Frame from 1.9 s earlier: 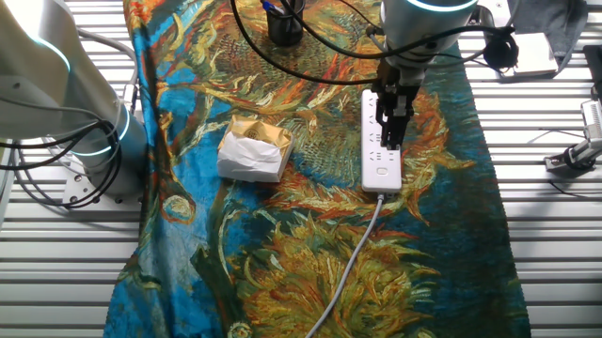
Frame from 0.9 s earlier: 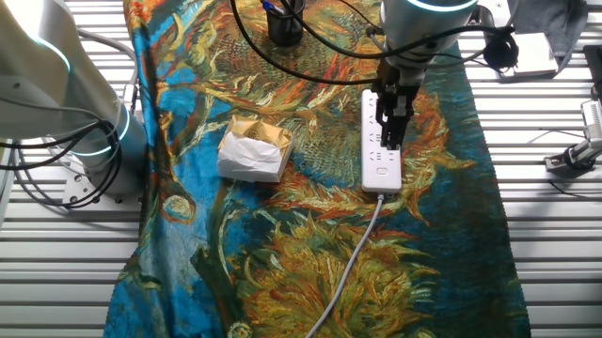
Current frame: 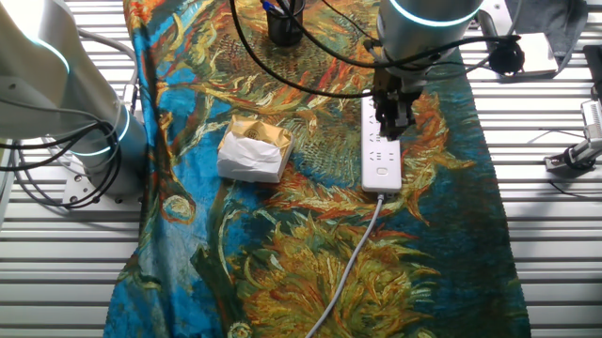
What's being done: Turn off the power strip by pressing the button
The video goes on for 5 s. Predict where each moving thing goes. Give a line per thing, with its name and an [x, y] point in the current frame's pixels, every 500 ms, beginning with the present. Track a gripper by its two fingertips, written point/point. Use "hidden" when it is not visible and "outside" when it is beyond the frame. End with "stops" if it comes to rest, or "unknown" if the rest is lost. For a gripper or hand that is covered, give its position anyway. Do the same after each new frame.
gripper: [379, 105]/[386, 135] [382, 117]/[384, 124] [382, 121]/[382, 121] [384, 125]/[384, 125] [397, 131]/[397, 131] [402, 140]/[402, 140] [406, 150]/[406, 150] [407, 158]/[407, 158] [406, 162]/[406, 162] [404, 165]/[404, 165] [398, 167]/[398, 167]

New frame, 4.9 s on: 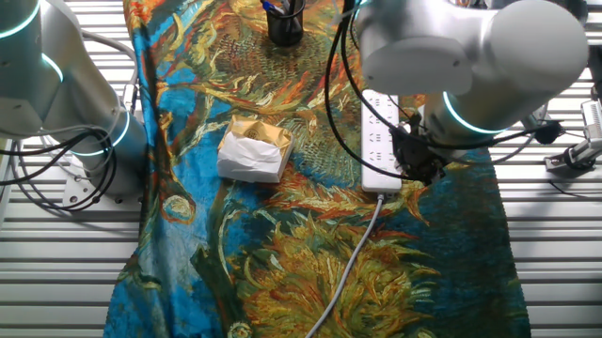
gripper: [399, 167]/[399, 167] [385, 166]/[385, 166] [385, 169]/[385, 169] stops

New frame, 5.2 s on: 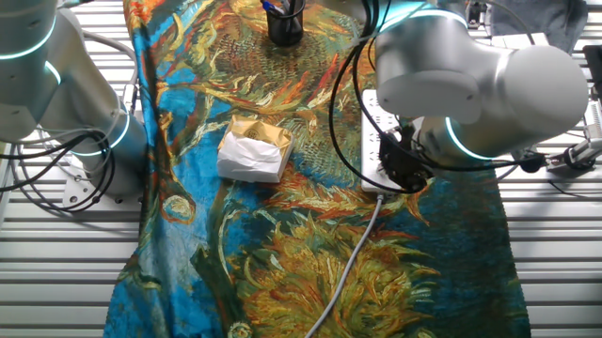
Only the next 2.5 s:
gripper: [383, 171]/[383, 171] [383, 173]/[383, 173] [385, 145]/[385, 145] [392, 140]/[392, 140] [407, 133]/[407, 133] [412, 125]/[412, 125]

